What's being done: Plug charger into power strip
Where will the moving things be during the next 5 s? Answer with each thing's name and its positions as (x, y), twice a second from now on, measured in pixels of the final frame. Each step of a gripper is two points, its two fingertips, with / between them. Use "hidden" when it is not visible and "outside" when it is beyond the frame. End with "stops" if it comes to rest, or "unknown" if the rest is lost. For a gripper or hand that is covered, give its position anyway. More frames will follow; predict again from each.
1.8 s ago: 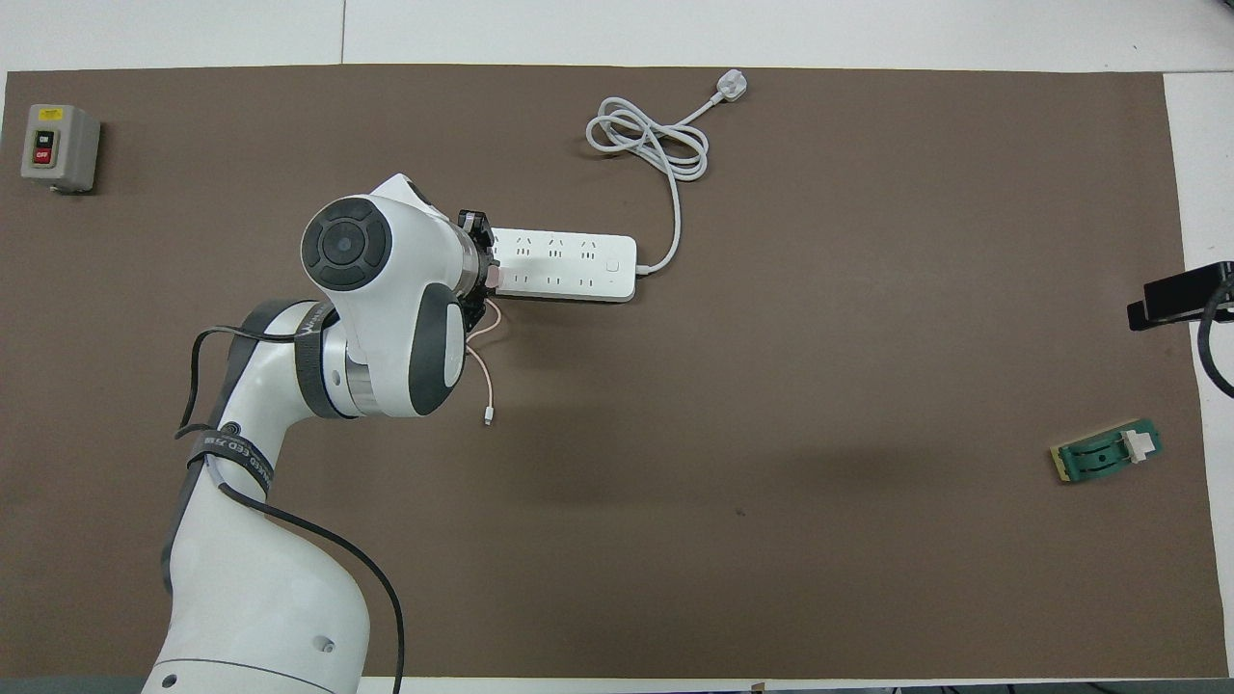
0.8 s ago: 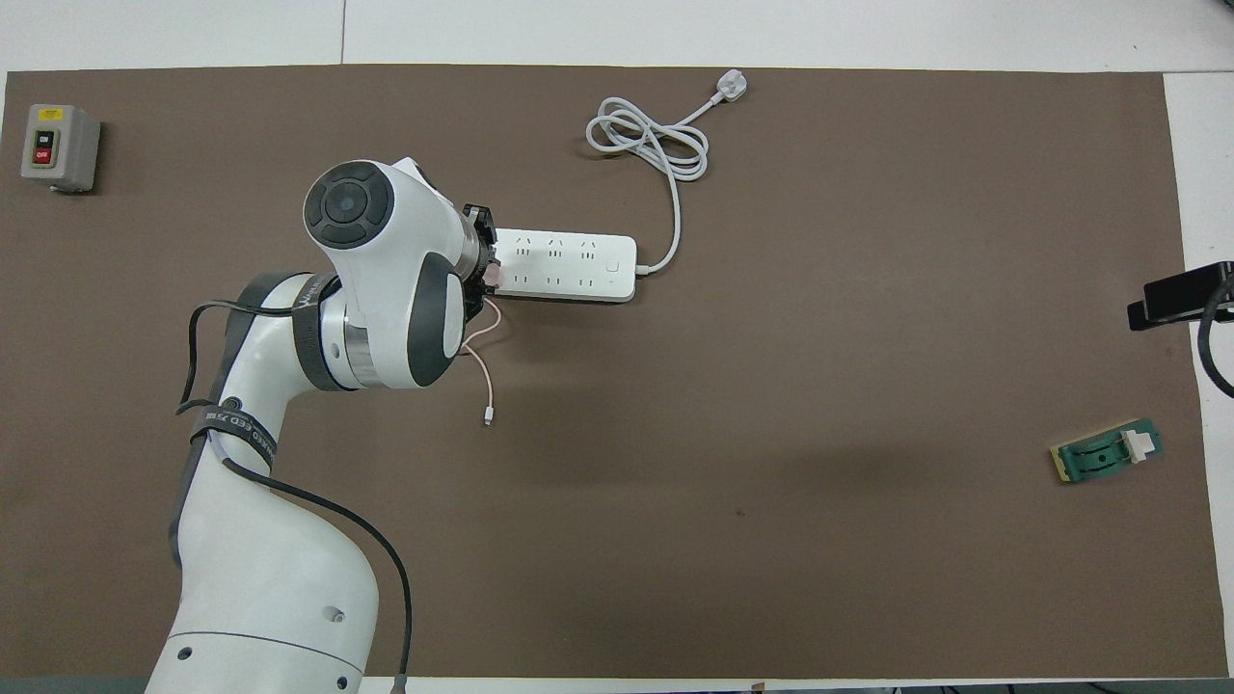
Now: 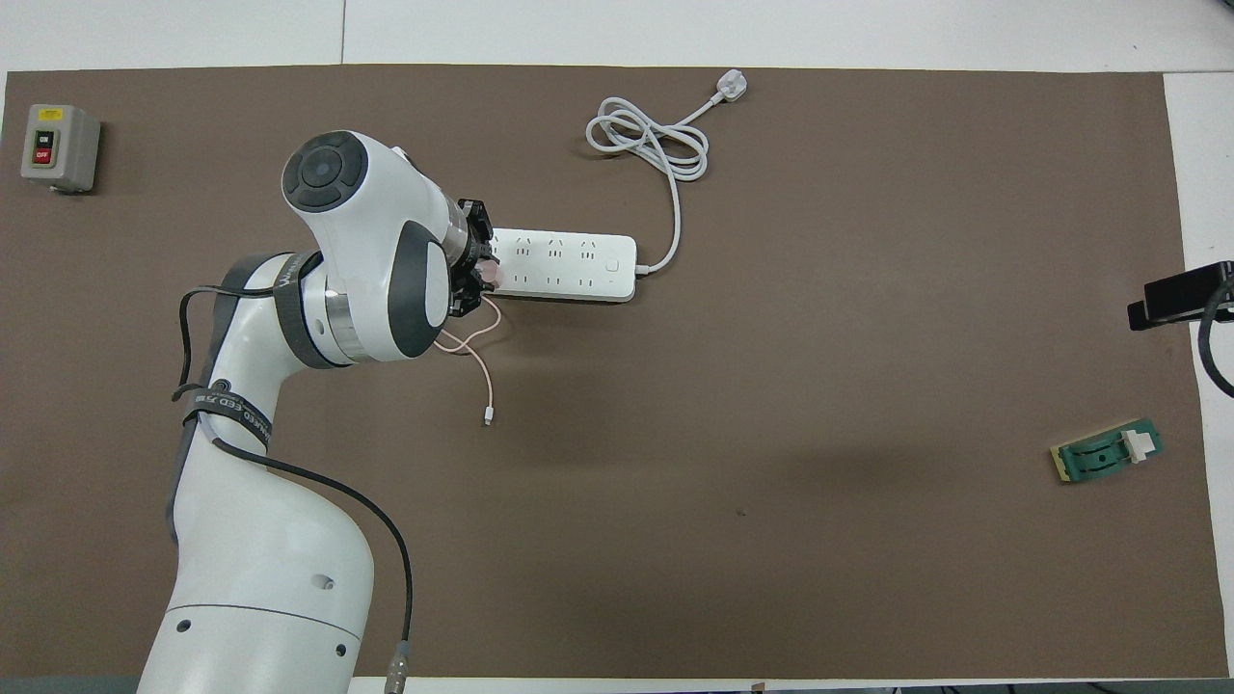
robot's left gripper: (492, 263)/(488, 285) (493, 263)/(489, 285) (493, 263)/(489, 285) (493, 263)/(489, 285) (496, 264)/(491, 286) (496, 264)/(491, 286) (496, 264)/(491, 286) (496, 256)/(490, 292) (475, 248)/(461, 314) (420, 208)/(403, 282) (311, 166)/(267, 248)

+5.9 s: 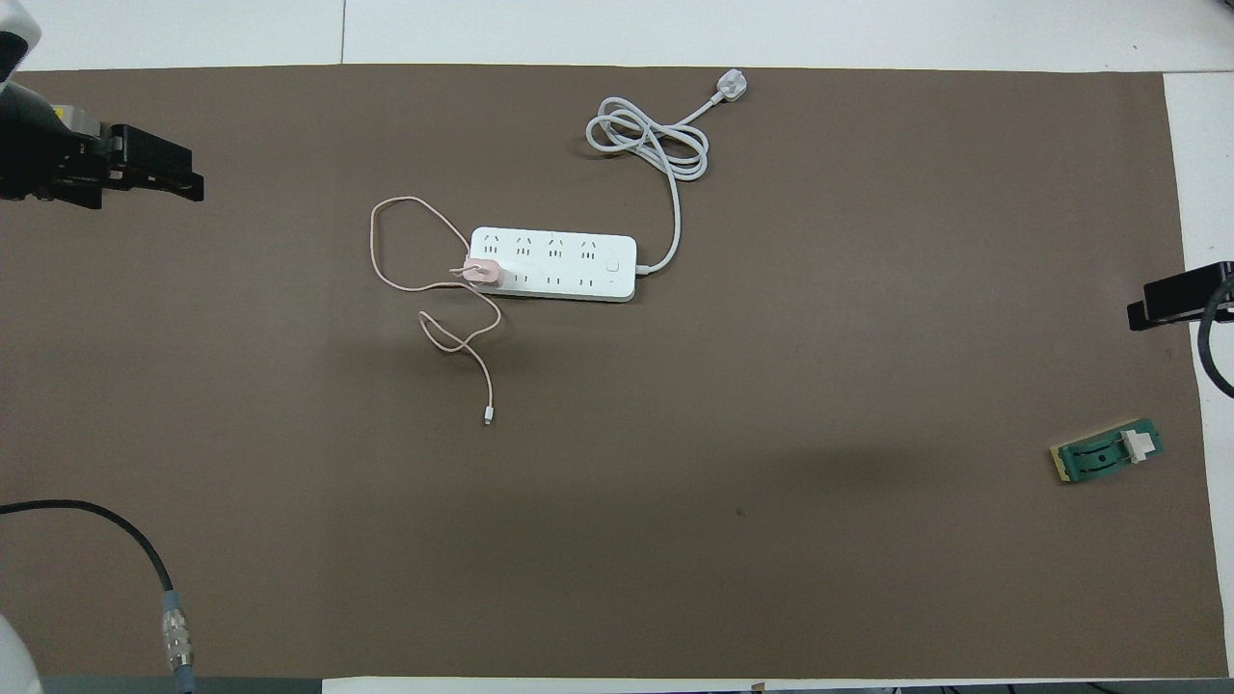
robot's left gripper: (192, 189)/(96, 197) (43, 220)/outside outside outside (7, 233)/outside (73, 249)/outside (129, 275)/(26, 289) (160, 264)/(63, 277) (151, 261)/(53, 275) (135, 263)/(34, 277) (139, 264)/(37, 277)

